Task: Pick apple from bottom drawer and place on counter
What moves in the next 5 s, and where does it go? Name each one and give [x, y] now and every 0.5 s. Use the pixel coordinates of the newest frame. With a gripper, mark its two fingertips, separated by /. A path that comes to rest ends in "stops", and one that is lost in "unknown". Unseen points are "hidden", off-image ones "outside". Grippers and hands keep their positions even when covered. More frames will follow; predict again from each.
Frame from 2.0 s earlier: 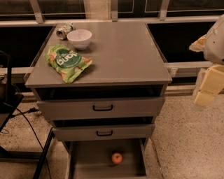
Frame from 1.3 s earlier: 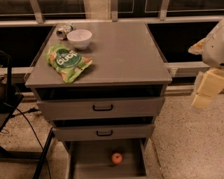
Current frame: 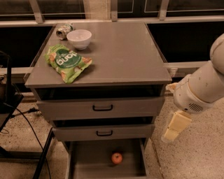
yellow-fingered robot gripper: [166, 141]/[167, 87] [162, 143]/[164, 91] [155, 149]/[158, 100] [146, 155]/[151, 110] [139, 164]/[146, 122] [138, 167]/[145, 126] [136, 174]/[143, 134] [131, 176]/[139, 140] [126, 178]/[135, 146] [125, 178]/[133, 153] [124, 178]/[133, 153]

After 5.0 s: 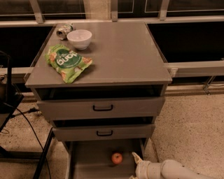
yellow-fingered robot gripper: [124, 178]/[133, 153] [121, 178]/[128, 152] [118, 178]/[124, 151] [115, 178]/[122, 150] [114, 178]/[122, 148] [114, 178]/[122, 148] [113, 176]/[122, 146] [113, 174]/[121, 145] [112, 174]/[121, 145] stops

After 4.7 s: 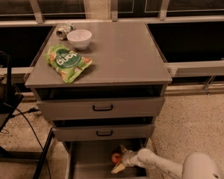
yellow-fingered robot gripper: [112, 172]/[121, 145] [112, 172]/[121, 145] [112, 171]/[120, 145] [111, 168]/[118, 148] [111, 164]/[114, 151] [111, 164]/[114, 152] [111, 164]/[114, 152] [111, 164]/[114, 152] [110, 164]/[113, 151] [111, 166]/[114, 152] [113, 168]/[116, 153]

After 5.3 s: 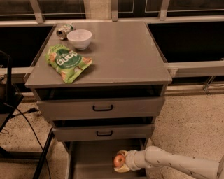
red apple: [120, 161] [119, 161] [118, 160] [118, 151] [119, 139] [121, 126] [121, 115] [119, 108] [118, 96] [117, 81] [116, 68]
yellow-fingered robot gripper: [114, 169]/[117, 153] [114, 169]/[117, 153] [113, 168]/[115, 151] [113, 161]/[114, 142] [114, 150]/[115, 130] [116, 136]/[117, 116] [114, 126]/[116, 105] [112, 119]/[115, 98] [111, 108]/[114, 87] [108, 93]/[113, 71] [108, 79]/[113, 59]

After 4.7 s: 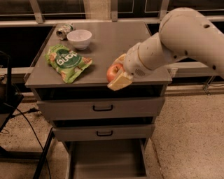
red apple: [117, 74] [116, 65] [116, 61] [116, 59] [117, 57] [118, 57] [119, 57] [119, 60] [120, 64] stops
yellow-fingered robot gripper: [108, 86]/[112, 65] [108, 75]/[113, 56] [108, 70]/[113, 52] [108, 68]/[113, 51] [109, 66]/[114, 50] [110, 65]/[114, 50] [110, 64]/[115, 50] [110, 66]/[115, 53] [111, 69]/[116, 57] stops

